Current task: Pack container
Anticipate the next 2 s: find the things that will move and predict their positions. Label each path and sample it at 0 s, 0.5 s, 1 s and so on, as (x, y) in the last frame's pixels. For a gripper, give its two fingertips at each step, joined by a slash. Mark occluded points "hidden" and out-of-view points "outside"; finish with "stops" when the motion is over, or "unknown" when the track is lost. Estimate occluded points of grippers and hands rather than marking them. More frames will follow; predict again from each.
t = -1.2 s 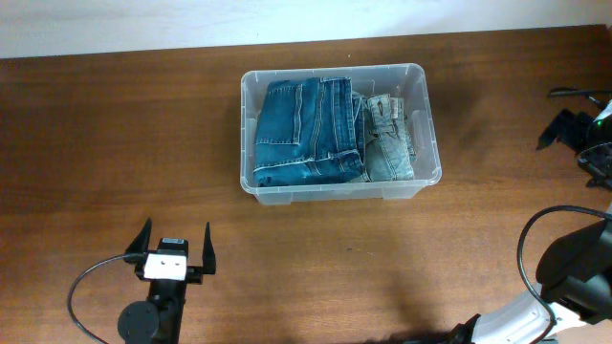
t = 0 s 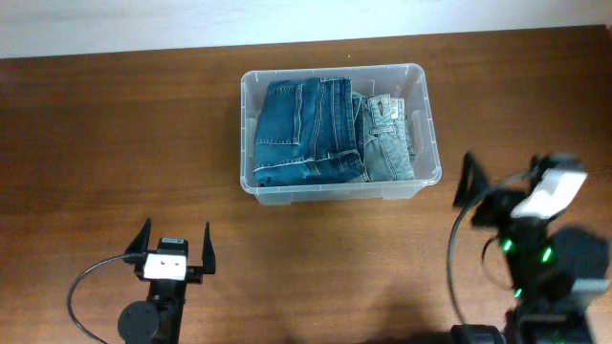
robot's right gripper: (466, 157)/(522, 161) (428, 199)/(480, 190) (420, 205)/(469, 198) stops

